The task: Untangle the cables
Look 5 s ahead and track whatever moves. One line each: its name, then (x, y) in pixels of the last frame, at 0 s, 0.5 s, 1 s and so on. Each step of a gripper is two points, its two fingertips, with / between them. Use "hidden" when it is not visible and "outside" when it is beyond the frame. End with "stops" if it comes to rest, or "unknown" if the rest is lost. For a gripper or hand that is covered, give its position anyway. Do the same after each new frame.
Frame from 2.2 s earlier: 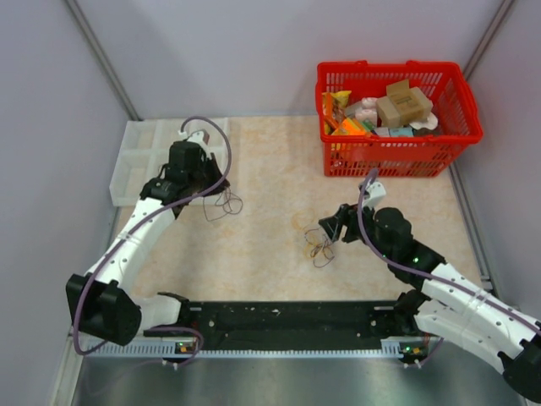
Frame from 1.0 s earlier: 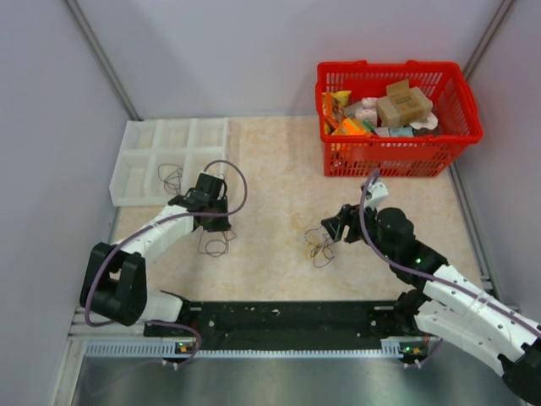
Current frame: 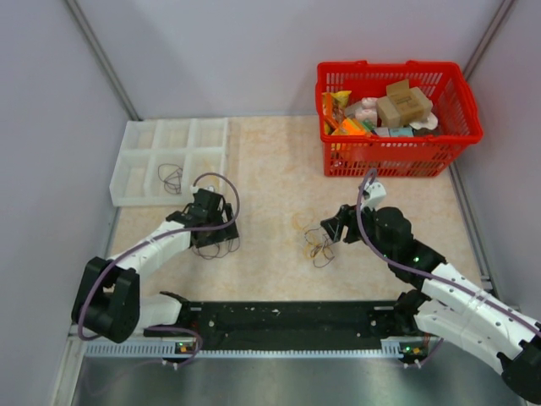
dark purple cable: (216, 244) (216, 244) (216, 244) (201, 202) (164, 172) (168, 164) (165, 176) (171, 180) stops
robot's left gripper: (213, 242)/(236, 236) (219, 242)/(232, 238) (228, 238)/(228, 238) (207, 194)/(207, 194) (163, 151)/(163, 151) (172, 143)/(172, 143) (170, 170)/(170, 170) (172, 182)/(182, 176) (151, 166)/(164, 156) (132, 171)/(142, 159) (150, 168)/(156, 161)

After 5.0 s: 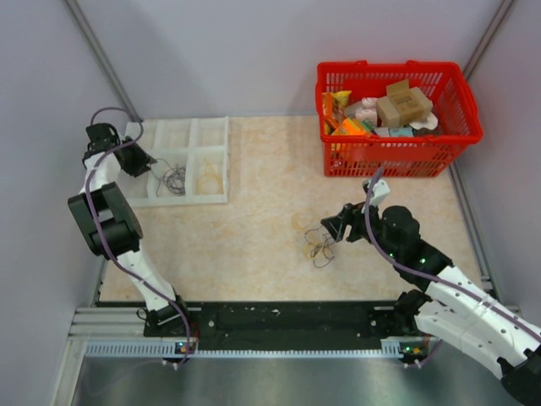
dark purple cable: (320, 246) (320, 246) (320, 247) (320, 247) (322, 245) (323, 245) (323, 245) (323, 244) (324, 240) (316, 219) (304, 192)
yellow cable: (311, 239) (311, 239) (311, 239) (311, 239) (314, 240) (316, 241) (316, 241) (314, 240) (312, 236) (305, 210) (298, 175)
robot's left gripper: (151, 167)/(156, 161) (166, 164)/(166, 164) (157, 171)/(175, 156) (167, 154)/(186, 142) (297, 232)/(307, 238) (306, 245)/(319, 254) (301, 239)/(317, 251) (307, 241)/(317, 248) (312, 238)/(312, 238) (311, 220)/(311, 220) (285, 171)/(285, 171)
robot's right gripper: (323, 219)/(338, 214) (323, 219)/(339, 214) (319, 220)/(335, 215) (317, 227)/(330, 224) (329, 238)/(341, 238) (328, 237)/(337, 238) (324, 239)/(333, 239) (323, 242)/(330, 242) (320, 241)/(327, 242) (322, 235)/(322, 235) (329, 237)/(336, 238)

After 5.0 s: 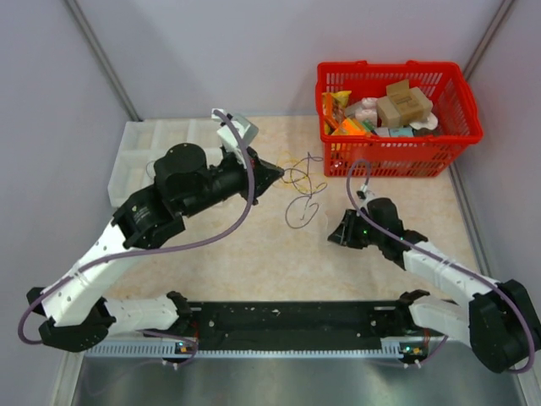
dark purple cable: (304, 192) (299, 233) (300, 260) (300, 262) (302, 263) (301, 255) (307, 220) (343, 220) (343, 222) (326, 227) (320, 233)
yellow cable: (298, 175) (294, 221) (293, 253) (295, 257) (295, 257) (292, 246) (263, 209) (194, 174) (167, 155) (184, 147) (189, 149)
robot's left gripper: (285, 171)/(285, 171) (296, 221)/(296, 221) (300, 229)/(300, 229) (289, 249)/(297, 253) (297, 258)/(299, 258) (296, 255)/(296, 255) (245, 198)/(245, 198) (181, 155)/(181, 155) (136, 150)/(136, 150) (189, 111)/(189, 111) (167, 109)/(167, 109)
robot's right gripper: (330, 237)/(336, 238) (329, 223)/(343, 222) (313, 225)/(325, 225) (305, 241)/(313, 239) (302, 245)/(307, 243) (302, 248)/(302, 248) (350, 203)/(350, 203) (387, 200)/(387, 200) (390, 203)/(390, 203) (340, 213)/(340, 213) (335, 218)/(336, 218)

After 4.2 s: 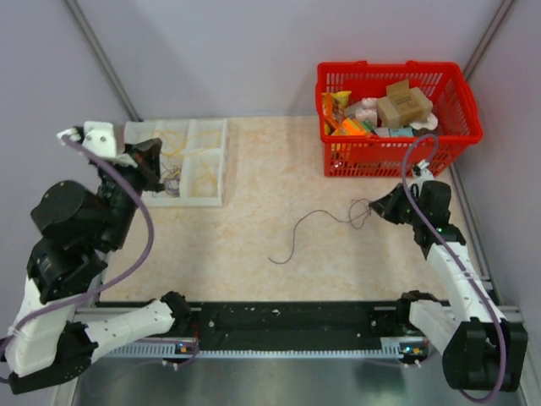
dark purple cable: (330, 223) (324, 229) (318, 234) (317, 237) (321, 238) stops
yellow cable: (180, 146) (186, 148) (191, 149) (200, 157) (202, 170) (203, 176) (199, 183) (199, 184) stops
robot's left gripper: (161, 138)/(161, 138) (183, 108)/(183, 108) (169, 122)/(169, 122) (184, 142)/(184, 142) (187, 156)/(187, 156) (198, 171)/(198, 171) (191, 179)/(198, 175) (181, 161)/(194, 151) (181, 170)/(187, 166) (209, 178)/(210, 177) (210, 168)/(216, 167)
robot's right gripper: (370, 204)/(370, 204) (336, 216)/(336, 216) (335, 218)/(336, 218) (335, 218)/(336, 218) (334, 218)/(335, 218) (333, 217)/(334, 217) (333, 217)/(335, 217) (331, 219)/(332, 219) (319, 232)/(320, 232) stops

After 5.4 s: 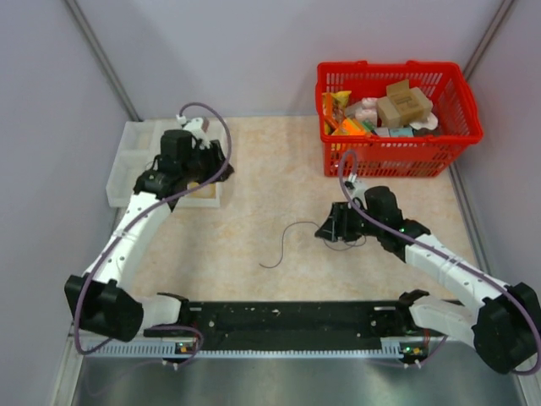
dark purple cable: (322, 238) (322, 238) (322, 238) (322, 238) (306, 206) (260, 171) (227, 202) (236, 189) (235, 207) (228, 257) (229, 255)
robot's left gripper: (220, 171)/(233, 170) (286, 230)/(306, 241) (284, 218)/(304, 228) (266, 215)/(288, 224) (246, 201)/(266, 203) (174, 193)/(192, 190) (172, 203)/(194, 195) (189, 215)/(212, 207) (184, 222)/(209, 212) (190, 224)/(217, 213) (209, 247)/(236, 235)
robot's right gripper: (316, 233)/(328, 232) (361, 209)/(375, 216) (350, 228)/(370, 236) (352, 237)/(355, 237) (339, 174)/(339, 174) (243, 146)/(243, 146) (224, 190)/(224, 190) (235, 161)/(235, 161) (226, 193)/(226, 193) (231, 231)/(242, 227) (275, 211)/(287, 208)

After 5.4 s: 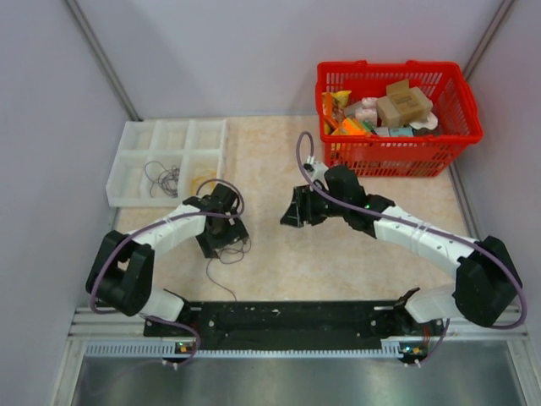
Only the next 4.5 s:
dark purple cable: (229, 255) (231, 253) (232, 252) (226, 248) (185, 168) (136, 104) (111, 90) (106, 66) (121, 109) (138, 125)
robot's left gripper: (219, 256)/(243, 243) (222, 256)/(237, 246) (230, 247)/(232, 246) (219, 232)/(219, 232) (157, 146)/(157, 146) (94, 78)/(94, 78) (85, 59)/(85, 59) (76, 46)/(76, 46) (87, 61)/(87, 61) (110, 87)/(110, 87)
robot's right gripper: (282, 221)/(294, 217) (285, 223)/(297, 219) (290, 222)/(302, 219) (297, 219)/(308, 215) stops

